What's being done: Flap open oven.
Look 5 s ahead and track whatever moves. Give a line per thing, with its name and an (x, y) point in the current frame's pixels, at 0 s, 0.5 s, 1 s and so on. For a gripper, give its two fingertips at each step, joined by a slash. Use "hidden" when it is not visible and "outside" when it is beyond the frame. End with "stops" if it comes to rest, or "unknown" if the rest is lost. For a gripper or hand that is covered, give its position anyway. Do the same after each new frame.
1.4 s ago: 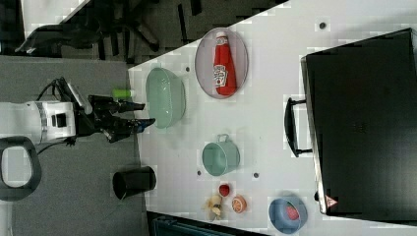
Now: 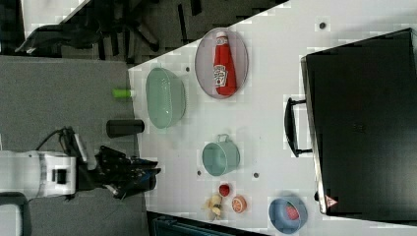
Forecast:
oven door with black handle: (309, 128) (309, 128) (309, 128) (309, 128) (309, 128) (309, 128) (308, 128) (304, 127) (299, 126) (294, 124) (295, 124)
robot gripper: (158, 163)/(161, 170) (197, 151)/(201, 156) (234, 141)/(240, 145) (267, 139)/(272, 139) (299, 137)/(305, 134) (301, 133)/(307, 131) (302, 129)/(309, 129) (293, 130)/(299, 130) (285, 131)/(290, 131) (276, 132)/(281, 132) (280, 136)/(283, 136)

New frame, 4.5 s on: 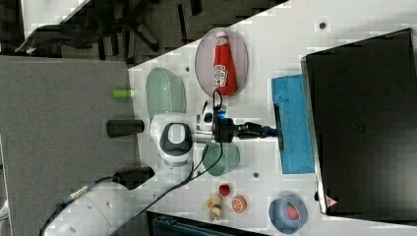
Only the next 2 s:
robot gripper: (276, 132)/(281, 132) (280, 135)/(283, 135) (252, 121)/(255, 124) (205, 115)/(209, 119) (165, 113)/(168, 118)

